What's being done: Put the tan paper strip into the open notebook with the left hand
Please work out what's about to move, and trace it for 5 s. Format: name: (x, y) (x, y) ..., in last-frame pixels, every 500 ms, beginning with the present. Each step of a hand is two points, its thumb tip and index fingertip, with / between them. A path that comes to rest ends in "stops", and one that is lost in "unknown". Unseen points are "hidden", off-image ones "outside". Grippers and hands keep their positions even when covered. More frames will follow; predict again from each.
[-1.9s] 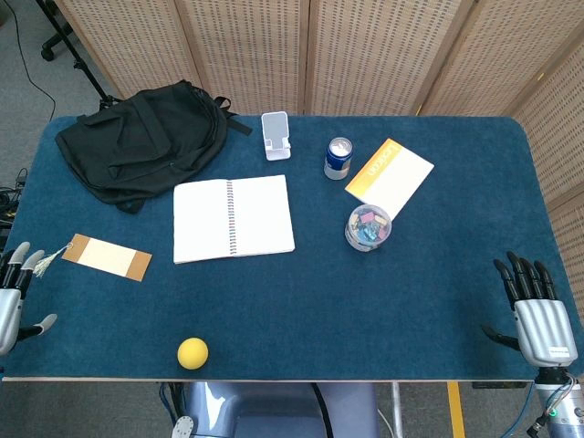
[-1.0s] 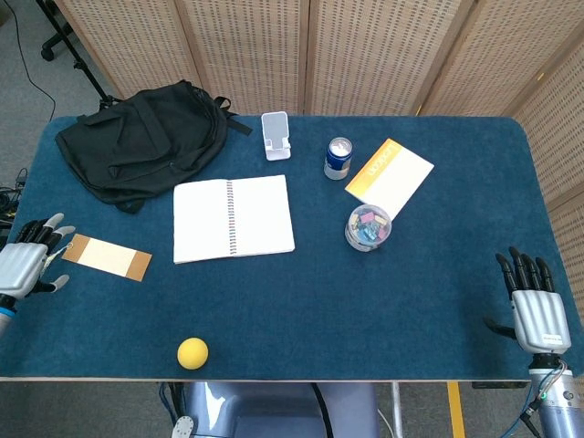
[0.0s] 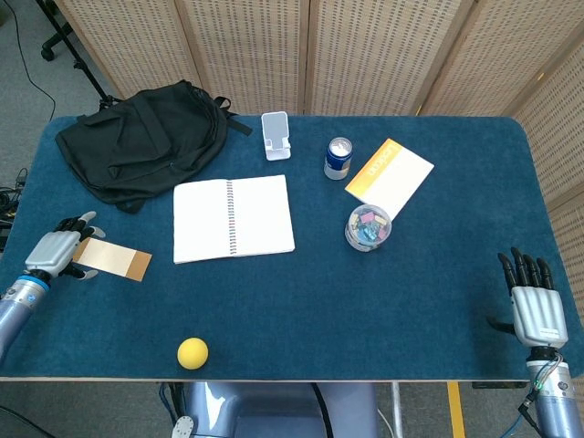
tan paper bookmark with tassel: (107, 257) (107, 257) (107, 257) (107, 257) (114, 246) (144, 198) (189, 169) (234, 189) (244, 210) stops
left robot hand: (97, 272)/(104, 235) (103, 273)/(113, 240) (106, 274)/(116, 242) (107, 274)/(116, 244) (114, 262)/(125, 232) (139, 214)/(155, 184) (187, 184)/(206, 159) (235, 198)/(255, 182) (245, 215)/(266, 206) (240, 214)/(261, 206) (245, 216)/(266, 208)
right robot hand: (486, 318)/(499, 254) (489, 318)/(504, 253) (491, 317)/(506, 253) (490, 318)/(504, 254) (490, 317)/(506, 252) (497, 312)/(517, 248) (514, 304)/(540, 242) (526, 299)/(557, 239) (529, 298)/(561, 238) stops

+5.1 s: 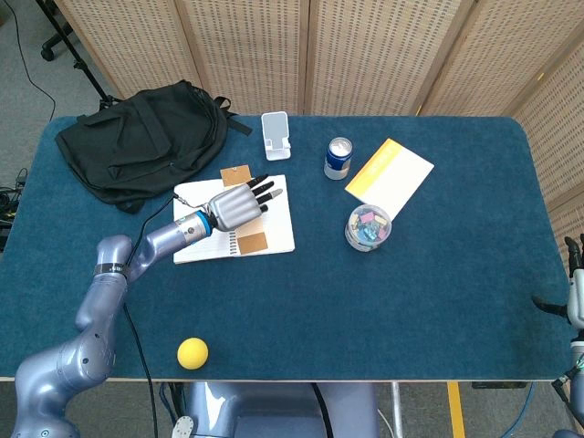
left robot hand: (246, 216)/(267, 208) (248, 217)/(277, 203) (243, 224)/(285, 193) (252, 230)/(276, 224) (241, 254)/(264, 248) (246, 261)/(268, 256) (254, 273)/(276, 270) (248, 275)/(270, 272) (244, 275)/(265, 273) (241, 277)/(262, 276) (244, 267)/(266, 262)
right robot hand: (532, 297)/(566, 237) (532, 297)/(567, 237) (531, 297)/(565, 237) (524, 299)/(556, 238) (522, 301)/(554, 240) stops

